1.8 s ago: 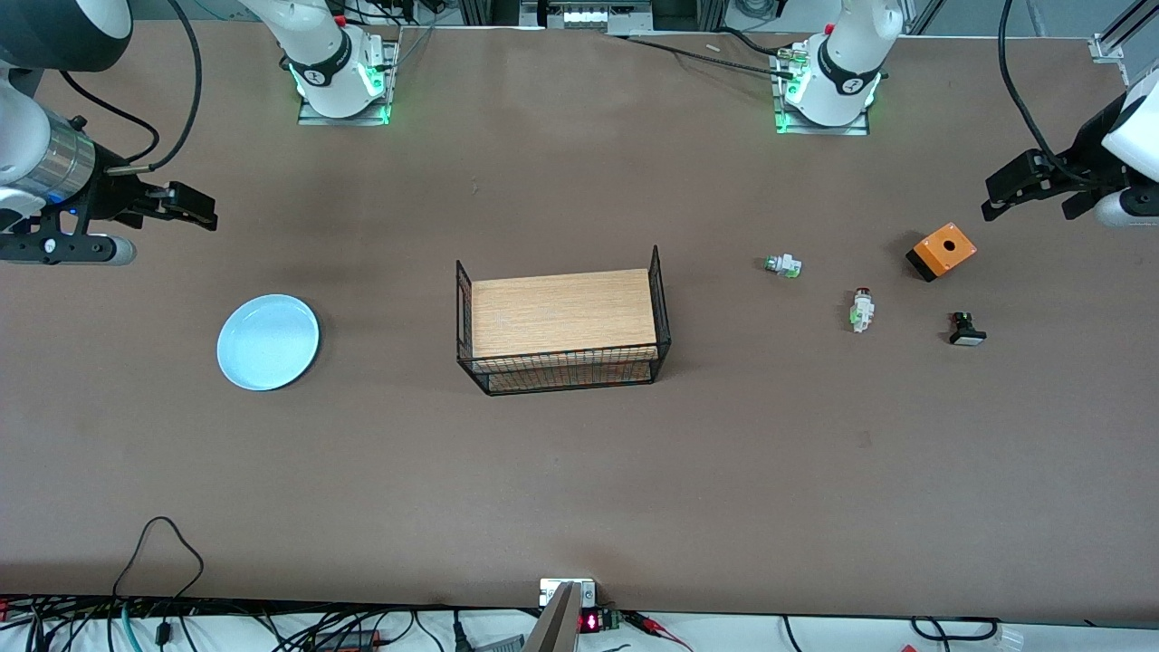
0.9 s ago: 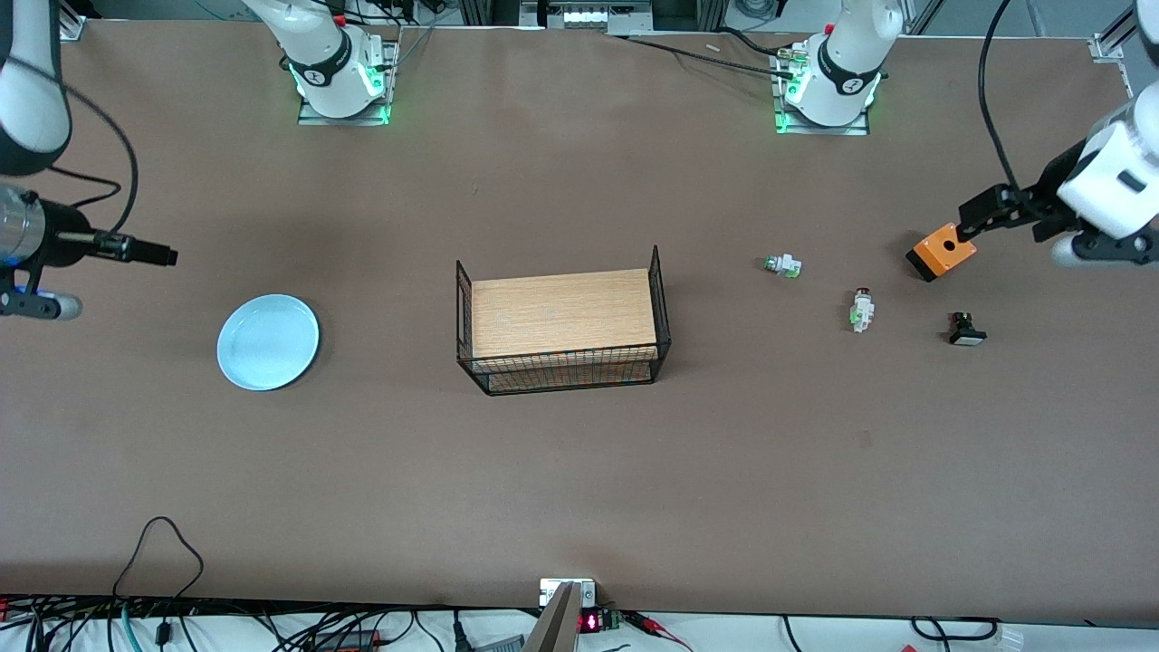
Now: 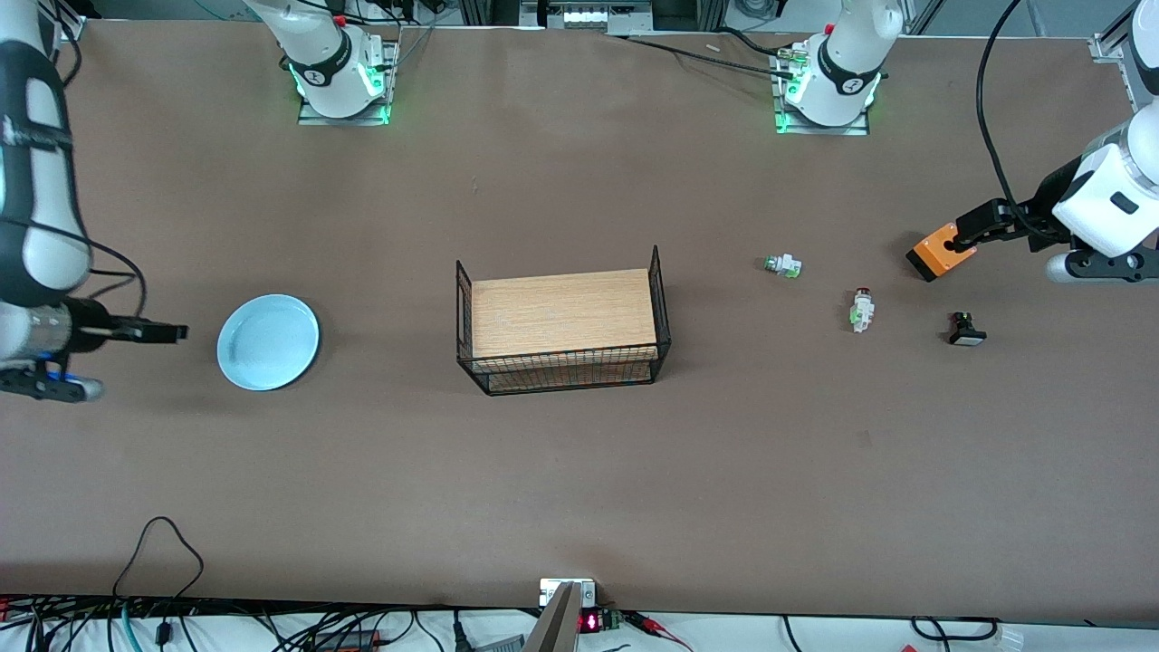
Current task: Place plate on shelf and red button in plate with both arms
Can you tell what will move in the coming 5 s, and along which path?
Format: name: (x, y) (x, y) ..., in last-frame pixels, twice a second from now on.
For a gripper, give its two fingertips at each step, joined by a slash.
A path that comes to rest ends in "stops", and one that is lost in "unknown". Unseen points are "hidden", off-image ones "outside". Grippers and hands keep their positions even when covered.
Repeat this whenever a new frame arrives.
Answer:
light blue plate: (268, 342) (268, 342) (268, 342) (268, 342) (268, 343) (275, 360) (263, 358) (251, 356) (239, 340) (256, 322) (318, 307)
robot's left gripper: (957, 247)/(1026, 246) (946, 255)/(1013, 255) (935, 261)/(1001, 262) (928, 249)/(992, 249) (925, 259)/(988, 259) (898, 279)/(956, 279) (871, 280)/(925, 281) (857, 298)/(907, 304) (845, 305)/(892, 312) (844, 308)/(888, 315) (841, 302)/(879, 310)
robot's right gripper: (132, 323)/(182, 332) (192, 354)/(238, 360) (204, 372)/(248, 371) (203, 376)/(245, 373) (212, 374)/(240, 372) (225, 365)/(232, 365) (232, 355)/(233, 355) (207, 349)/(208, 349) (186, 334)/(187, 334) (190, 313)/(191, 314) (251, 281)/(253, 282)

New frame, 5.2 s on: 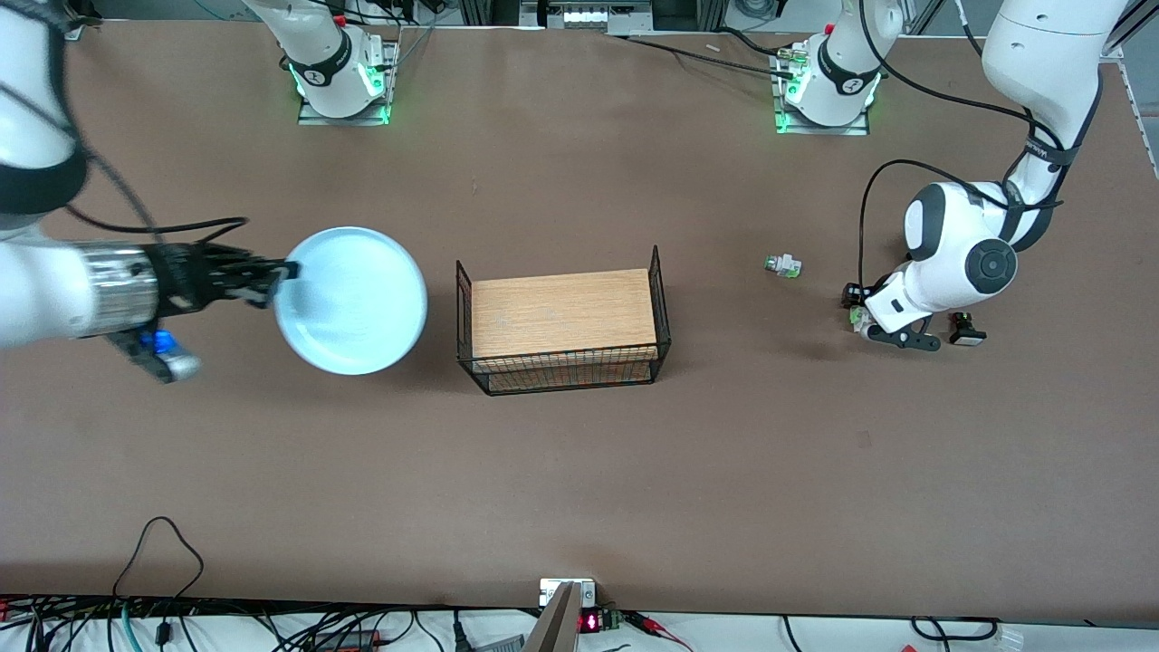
light blue plate: (351, 301) (436, 290) (493, 254) (518, 247) (546, 255) (568, 265) (579, 274) (579, 281) stops
red button with white-green body: (862, 312) (862, 312) (904, 317) (943, 327) (950, 326) (952, 325) (951, 326) (948, 322) (940, 322) hidden hidden
robot's left gripper: (845, 304)/(870, 309) (852, 307)/(868, 310) (893, 307)/(911, 311) (927, 315)/(947, 319) (939, 312)/(960, 316) (932, 313)/(954, 318) (933, 314)/(955, 320) (932, 310)/(953, 315) (923, 311)/(946, 318) (906, 300)/(929, 307) (850, 256)/(874, 263)
robot's right gripper: (296, 268)/(297, 269) (383, 258)/(385, 259) (432, 228)/(434, 229) (460, 223)/(462, 223) (496, 238)/(498, 238) (511, 250)/(513, 250) (526, 257)/(528, 258) (523, 265)/(526, 266) (514, 267)/(530, 271) (493, 281)/(541, 293) (460, 290)/(516, 304)

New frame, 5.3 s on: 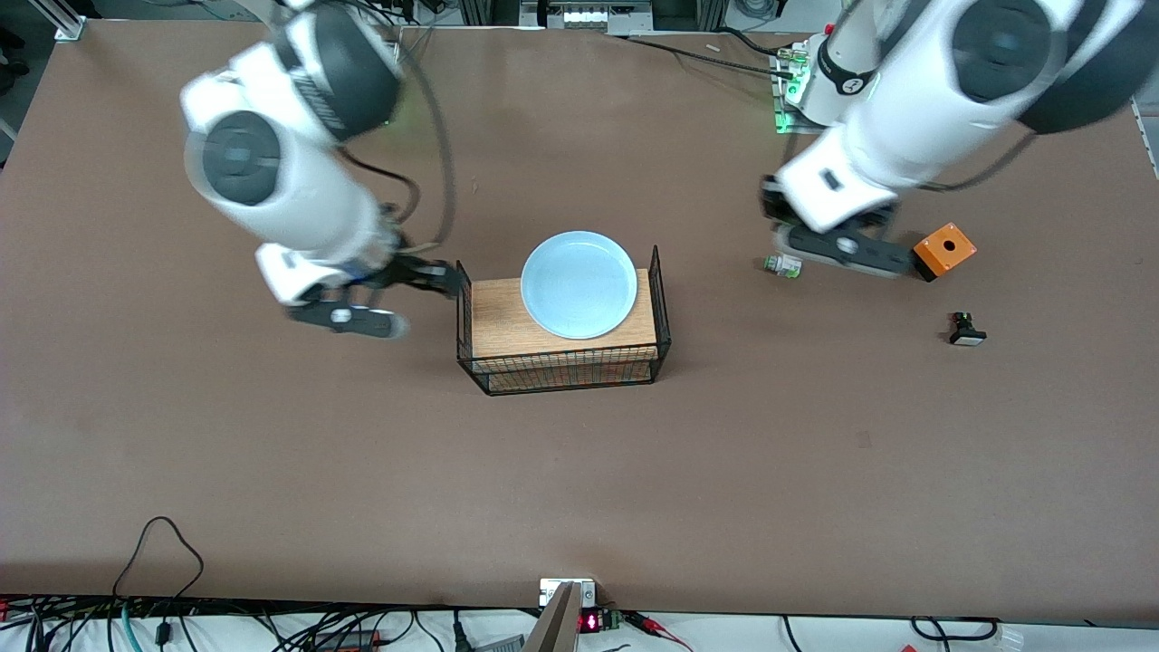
robot's left gripper: (772, 225)/(796, 230) (681, 220)/(703, 224) (615, 249)/(637, 253) (572, 256)/(593, 258) (570, 272)/(590, 274) (565, 282)/(608, 284) (580, 281)/(642, 283) (805, 300)/(874, 284) (952, 321)/(1024, 315) (987, 299)/(1061, 298) (977, 279)/(1049, 278)
robot's right gripper: (386, 281)/(446, 293) (270, 288)/(335, 290) (189, 298)/(254, 297) (176, 294)/(244, 293) (156, 286)/(226, 282) (158, 242)/(229, 240) (154, 247)/(225, 244) (132, 253)/(201, 252) (156, 267)/(221, 265) (158, 272)/(221, 270) (150, 271)/(213, 270)

